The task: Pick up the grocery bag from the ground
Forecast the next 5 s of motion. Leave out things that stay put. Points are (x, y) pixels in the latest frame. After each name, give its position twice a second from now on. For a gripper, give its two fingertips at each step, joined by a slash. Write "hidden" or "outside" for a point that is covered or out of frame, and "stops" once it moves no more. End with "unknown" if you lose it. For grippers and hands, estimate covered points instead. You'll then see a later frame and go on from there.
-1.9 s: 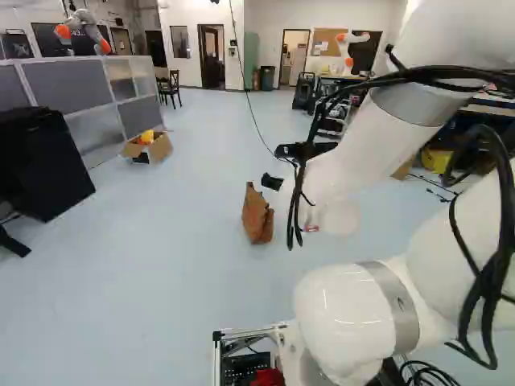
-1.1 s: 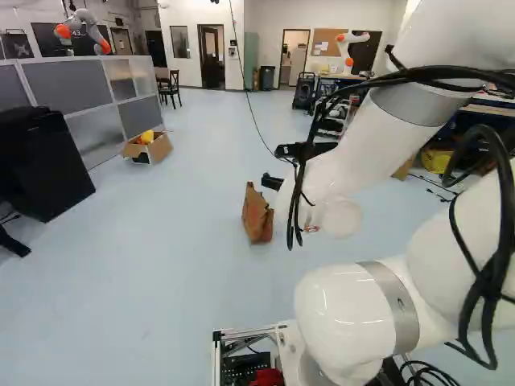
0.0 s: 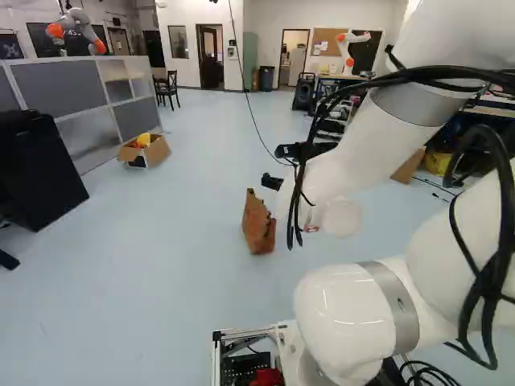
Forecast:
brown paper grocery bag: (258, 224) (260, 232) (261, 239) (263, 246) (264, 255) (265, 262) stops
black two-finger gripper: (278, 150)/(333, 147) (278, 150)/(333, 147) (278, 150)/(333, 147) (278, 150)/(333, 147) (278, 150)/(333, 147) (278, 149)/(332, 146) (276, 146)/(327, 143) (272, 141)/(319, 139) (269, 137)/(311, 135) (265, 154)/(303, 152) (260, 176)/(295, 174)

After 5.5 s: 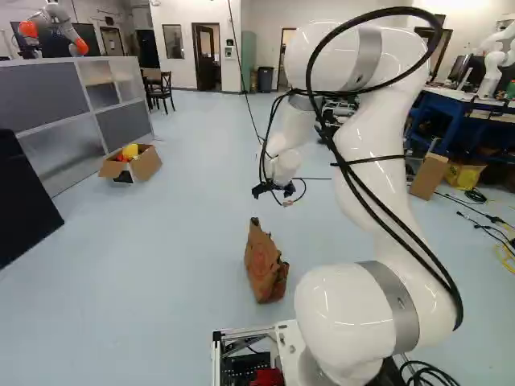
black two-finger gripper: (256, 198)/(287, 195) (256, 208)/(286, 205) (256, 217)/(285, 215) (256, 224)/(284, 222) (257, 232)/(282, 225) (257, 238)/(280, 229) (257, 243)/(280, 234) (257, 247)/(279, 238) (258, 250)/(277, 242) (260, 252)/(275, 245) (262, 254)/(273, 248)

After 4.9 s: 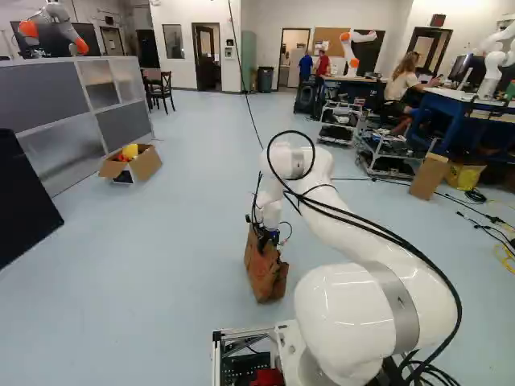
brown paper grocery bag: (266, 265) (266, 265) (267, 261) (267, 255) (267, 251) (268, 247) (269, 243) (269, 238) (269, 233) (270, 227) (270, 221)
black two-finger gripper: (262, 254)/(274, 248) (265, 254)/(270, 251) (266, 251)/(269, 249) (267, 247)/(269, 244) (267, 243)/(270, 240) (268, 238)/(270, 235) (268, 233)/(271, 231) (269, 228)/(271, 226) (269, 223)/(272, 221) (270, 218)/(272, 215) (270, 212)/(273, 210)

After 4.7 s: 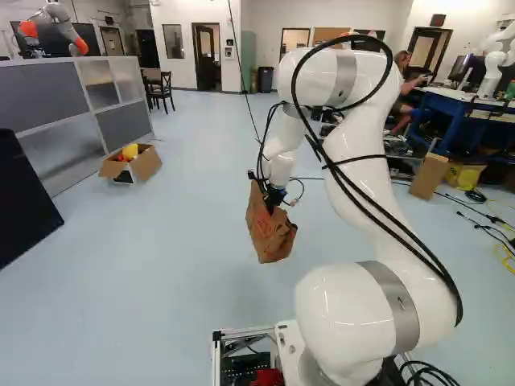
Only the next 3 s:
brown paper grocery bag: (270, 225) (270, 219) (270, 217) (270, 212) (271, 204) (273, 192) (276, 177)
black two-finger gripper: (270, 216)/(273, 213) (270, 210)/(273, 207) (270, 208)/(273, 207) (271, 204)/(274, 202) (273, 196)/(276, 193) (280, 173)/(283, 171) (290, 147)/(293, 146)

